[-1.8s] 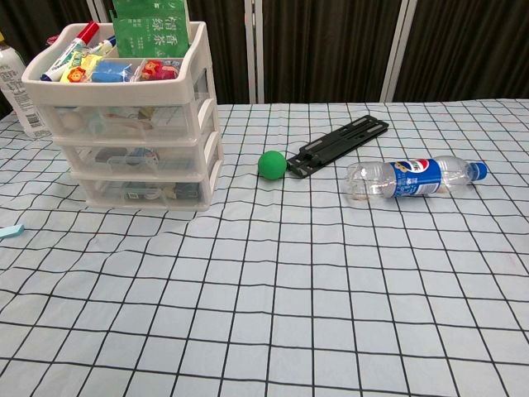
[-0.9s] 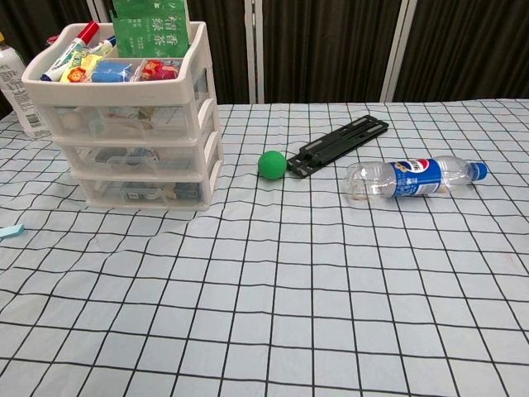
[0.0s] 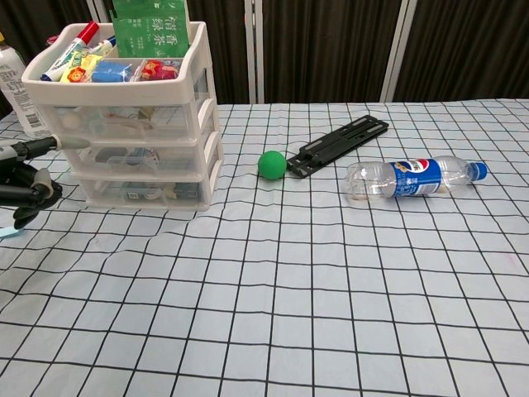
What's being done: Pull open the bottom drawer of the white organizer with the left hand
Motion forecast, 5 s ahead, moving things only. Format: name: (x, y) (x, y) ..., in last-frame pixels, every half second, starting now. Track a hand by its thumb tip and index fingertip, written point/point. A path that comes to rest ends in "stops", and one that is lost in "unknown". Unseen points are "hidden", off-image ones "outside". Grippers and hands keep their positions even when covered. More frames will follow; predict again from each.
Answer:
left robot hand: (45, 170)/(90, 144) (74, 187)/(115, 166) (96, 193)/(134, 172) (111, 191)/(148, 171) (121, 190)/(157, 174) (124, 193)/(160, 181) (110, 203)/(154, 213) (83, 201)/(135, 190) (90, 202)/(136, 187) (100, 197)/(145, 181) (106, 198)/(150, 180)

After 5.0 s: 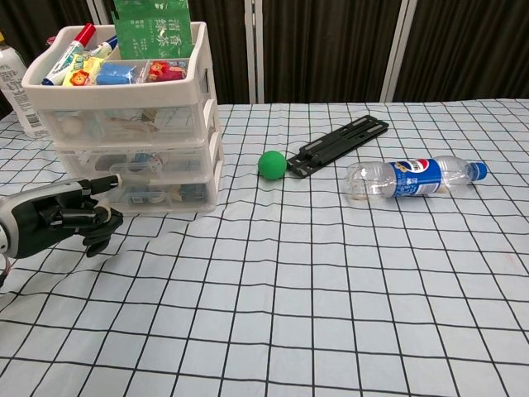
clear plastic drawer: (139, 156) (139, 156) (140, 155) (141, 157) (141, 164) (135, 178) (135, 178) (135, 178) (135, 178) (135, 178) (132, 191)
blue binder clip: (142, 158) (142, 158) (143, 157) (144, 159) (143, 165) (139, 180) (139, 180) (139, 180) (139, 180) (139, 180) (133, 194)
left robot hand: (106, 198)/(150, 180) (111, 194)/(155, 178) (119, 192)/(160, 178) (123, 194)/(164, 181) (122, 200)/(166, 190) (98, 221)/(151, 215) (50, 213)/(111, 196) (12, 186)/(68, 152) (5, 176)/(60, 144) (21, 184)/(76, 163) (33, 185)/(76, 197)

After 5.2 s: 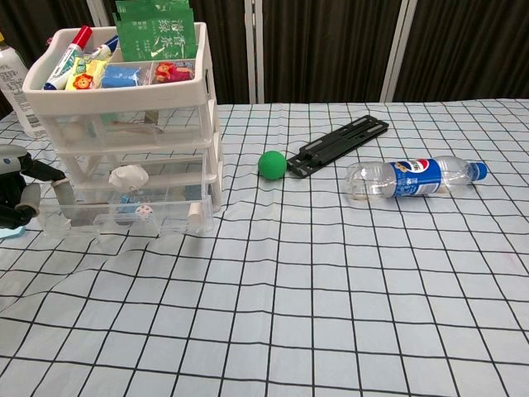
blue binder clip: (129, 203) (129, 207) (130, 213) stops
left robot hand: (36, 184)/(71, 217) (27, 179)/(67, 215) (17, 182)/(78, 188) (4, 164)/(63, 153) (1, 166)/(54, 117) (19, 170)/(69, 108) (52, 166)/(82, 127) (77, 187)/(104, 154) (98, 199)/(132, 168) (108, 205)/(143, 177) (120, 207)/(149, 186)

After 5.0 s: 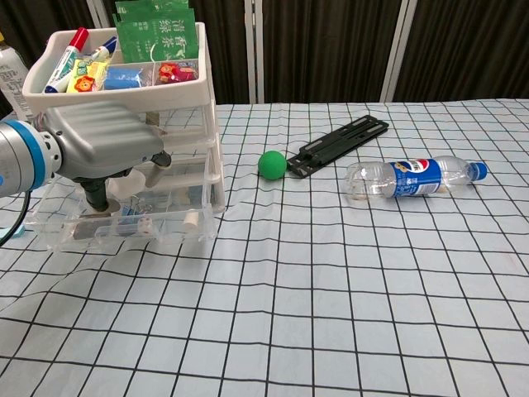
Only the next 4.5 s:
blue binder clip: (130, 213) (130, 213) (131, 213) (139, 210) (136, 199) (102, 167) (28, 139) hidden (1, 217) hidden
left robot hand: (120, 207)/(149, 186) (124, 214)/(151, 197) (125, 216)/(138, 204) (131, 209)/(136, 204) (127, 196)/(130, 194) (89, 162)/(93, 159) (12, 134)/(17, 131) outside outside outside

